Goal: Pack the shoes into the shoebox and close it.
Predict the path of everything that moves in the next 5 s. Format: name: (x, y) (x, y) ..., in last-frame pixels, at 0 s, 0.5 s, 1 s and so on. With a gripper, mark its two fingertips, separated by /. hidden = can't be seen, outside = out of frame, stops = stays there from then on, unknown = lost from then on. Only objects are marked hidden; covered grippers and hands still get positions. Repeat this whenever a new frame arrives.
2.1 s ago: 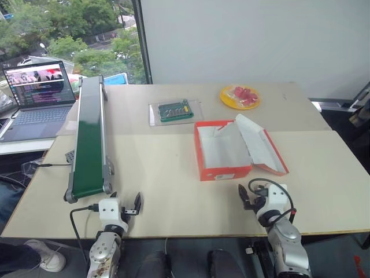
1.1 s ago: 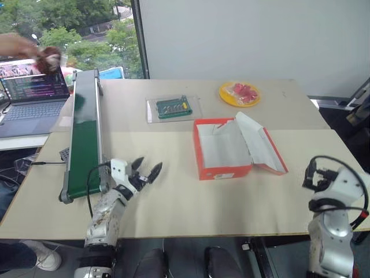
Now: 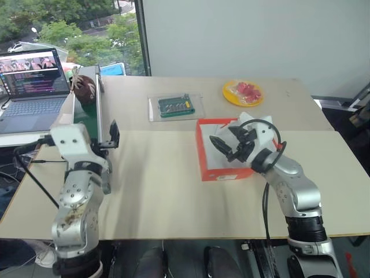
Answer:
brown shoe with white laces: (84, 89) (81, 108) (80, 127) (86, 129) (111, 121) (157, 111) (202, 101) (209, 99) (227, 118) (234, 145) (235, 150)
left gripper: (77, 122)/(114, 119) (70, 129)/(104, 133) (65, 124)/(95, 136) (68, 121)/(100, 133) (94, 113)/(125, 125) (144, 107)/(170, 119) (194, 101)/(216, 114) (188, 100)/(210, 109) (163, 119)/(184, 121) (165, 124)/(184, 126) (154, 127)/(175, 127)
right gripper: (209, 136)/(228, 127) (199, 143)/(216, 132) (189, 147)/(204, 135) (188, 145)/(203, 133) (193, 132)/(207, 124) (203, 107)/(214, 106) (214, 82)/(221, 89) (224, 86)/(227, 91) (234, 100)/(237, 97) (233, 131)/(237, 125) (222, 121)/(235, 114)

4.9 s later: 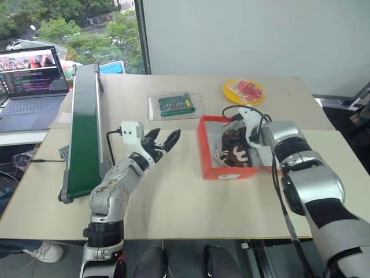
brown shoe with white laces: hidden hidden (79, 61) (85, 70) (84, 85) (84, 100) (85, 116) (88, 119) (117, 89) (185, 109) (200, 114)
left gripper: (160, 128)/(180, 129) (131, 121)/(154, 120) (73, 114)/(109, 112) (56, 133)/(91, 130) (65, 122)/(98, 121) (72, 102)/(101, 109) (74, 107)/(101, 117) (78, 109)/(100, 122) (102, 89)/(119, 96) (175, 106)/(185, 116) (190, 111)/(199, 120)
right gripper: (230, 134)/(240, 127) (191, 66)/(213, 60) (179, 131)/(197, 126) (183, 137)/(200, 130) (189, 139)/(206, 130) (185, 144)/(201, 133) (185, 146)/(201, 134) (185, 146)/(202, 134) (184, 136)/(202, 127) (211, 100)/(216, 109) (214, 104)/(213, 114)

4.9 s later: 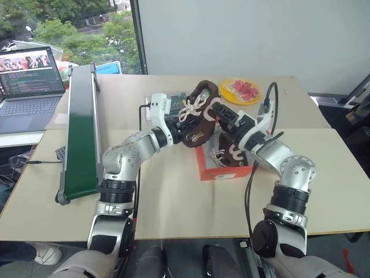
brown shoe with white laces: (200, 114) (201, 115) (201, 116) (223, 107) (219, 136) (217, 145) (214, 149) stops
left gripper: (190, 111)/(199, 119) (191, 112)/(199, 120) (191, 113)/(206, 122) (183, 128)/(199, 129) (189, 137)/(205, 144) (186, 142)/(202, 151) (183, 146)/(199, 155) (184, 151)/(199, 163) (188, 148)/(201, 163) (193, 141)/(206, 158) (191, 142)/(202, 159)
right gripper: (214, 104)/(214, 114) (215, 107)/(209, 114) (214, 107)/(209, 113) (234, 96)/(230, 102) (226, 123)/(224, 128) (221, 133)/(221, 134) (216, 140)/(220, 133) (214, 136)/(224, 128) (236, 119)/(258, 113) (250, 162)/(270, 148) (259, 169)/(267, 167)

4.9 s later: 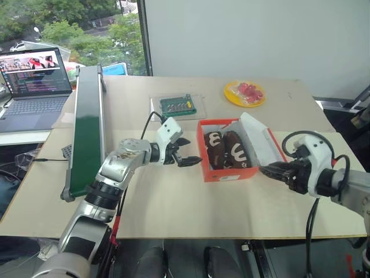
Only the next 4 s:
red shoebox with hinged lid: (238, 148) (238, 148) (241, 147) (238, 138) (226, 146) (222, 144) stops
left gripper: (191, 142)/(202, 159) (191, 141)/(203, 160) (187, 139)/(199, 158) (182, 138)/(195, 156) (176, 133)/(190, 151) (177, 134)/(192, 152) (178, 137)/(193, 155) (148, 140)/(165, 147) (139, 166)/(158, 170)
right gripper: (259, 169)/(268, 166) (257, 172)/(262, 172) (267, 169)/(271, 169) (284, 127)/(287, 124) (230, 138)/(233, 137) (201, 141)/(205, 139) (220, 142)/(230, 134) (253, 158)/(274, 153) (258, 176)/(280, 175)

